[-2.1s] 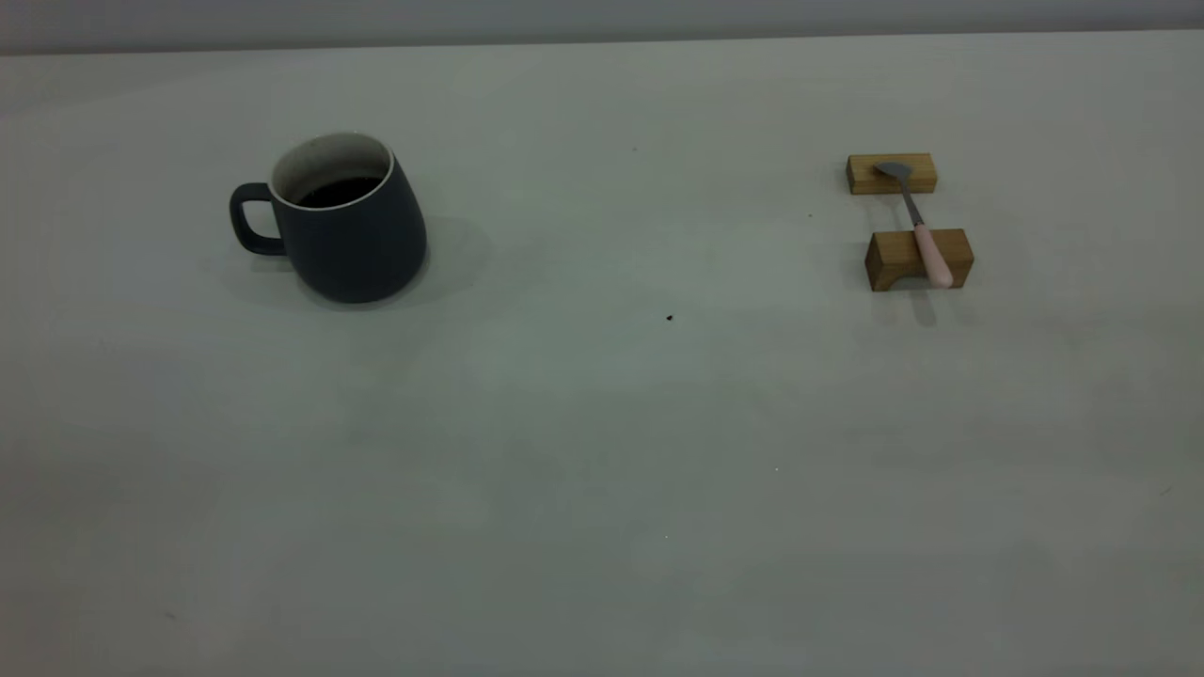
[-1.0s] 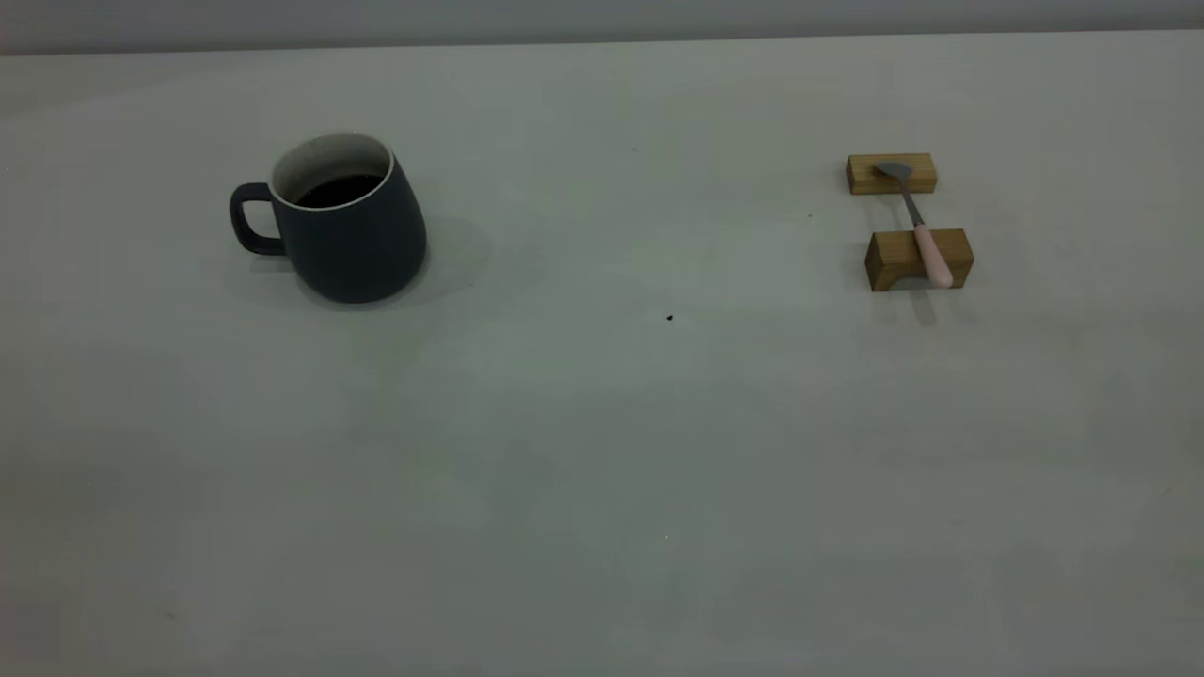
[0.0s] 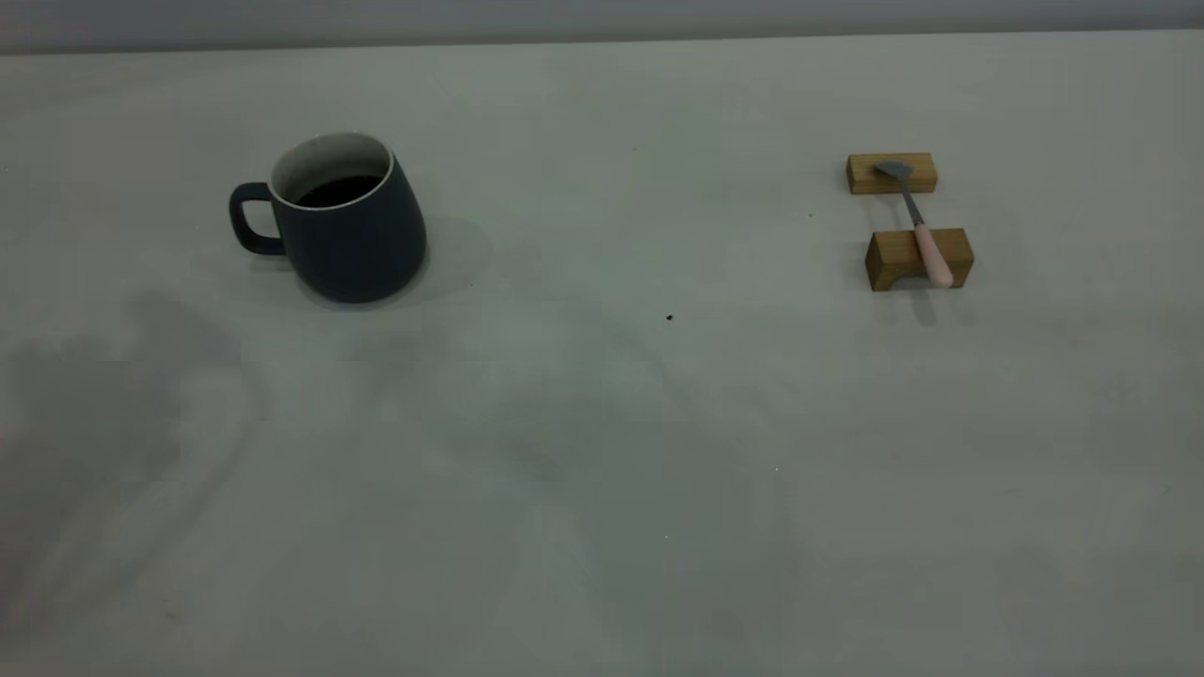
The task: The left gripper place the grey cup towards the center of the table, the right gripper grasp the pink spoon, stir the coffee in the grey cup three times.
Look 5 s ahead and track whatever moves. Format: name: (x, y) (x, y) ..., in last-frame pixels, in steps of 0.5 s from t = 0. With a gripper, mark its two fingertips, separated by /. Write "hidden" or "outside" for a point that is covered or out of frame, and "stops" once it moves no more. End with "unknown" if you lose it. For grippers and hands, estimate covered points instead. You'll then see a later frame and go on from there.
dark grey cup: (340, 218) (341, 218) (343, 217) (394, 223) (514, 239) (563, 248) stops
robot's left gripper: outside (178, 89)/(195, 150) (253, 132)/(250, 190) (324, 175)/(316, 232) (476, 192)/(469, 252) (447, 96)/(461, 153) outside outside outside outside outside

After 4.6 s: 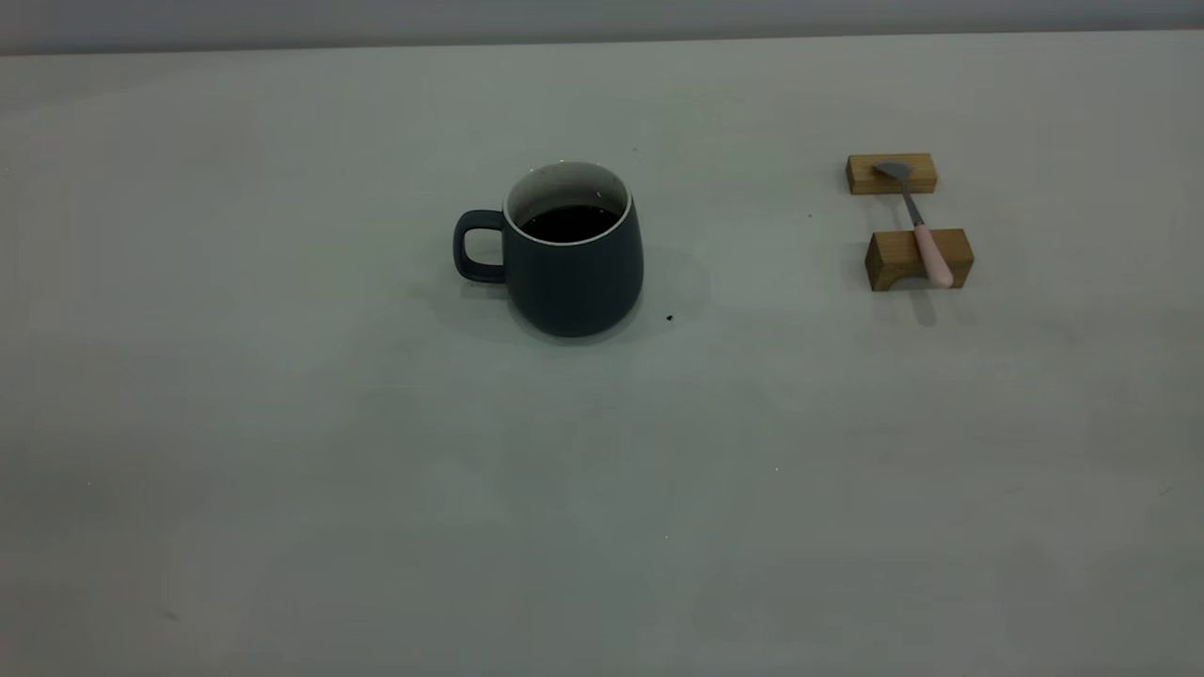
pink-handled spoon: (918, 224) (918, 224) (918, 224) (918, 224) (918, 224) (918, 224) (918, 224) (918, 224) (921, 224) (928, 150) hidden
robot's right gripper: outside outside outside outside outside (995, 201)/(1100, 184) (921, 279)/(1012, 260) (908, 292)/(994, 272) (921, 296)/(974, 282) (962, 254)/(979, 249) outside

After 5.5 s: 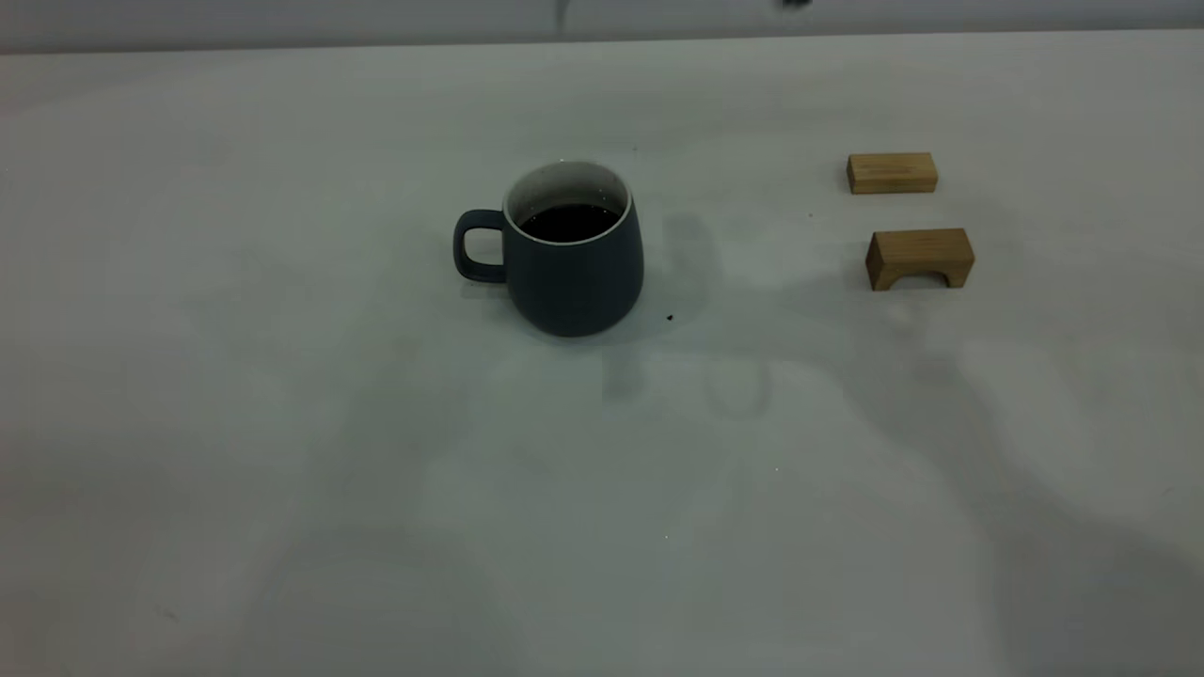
pink-handled spoon: hidden (519, 85) (542, 186) (532, 189) (542, 193) (553, 190) (549, 185) (551, 184) (540, 194) (559, 214) (532, 214)
robot's right gripper: outside outside (486, 93)/(480, 107) (511, 96)/(508, 111) (478, 87)/(475, 103) (483, 91)/(477, 102) (518, 123)/(515, 137) (517, 91)/(516, 107) (487, 96)/(486, 111) (508, 119)/(511, 156) outside/(557, 98)

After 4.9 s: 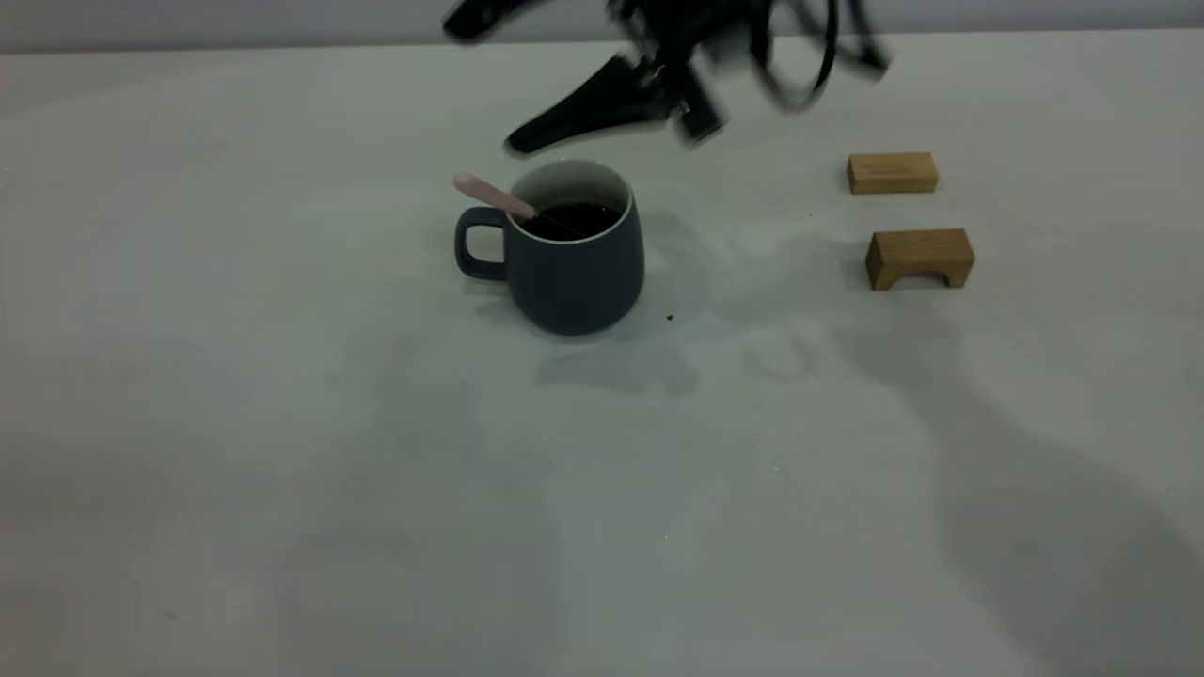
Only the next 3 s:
robot's right gripper: (469, 22)/(528, 135) outside outside outside outside outside outside

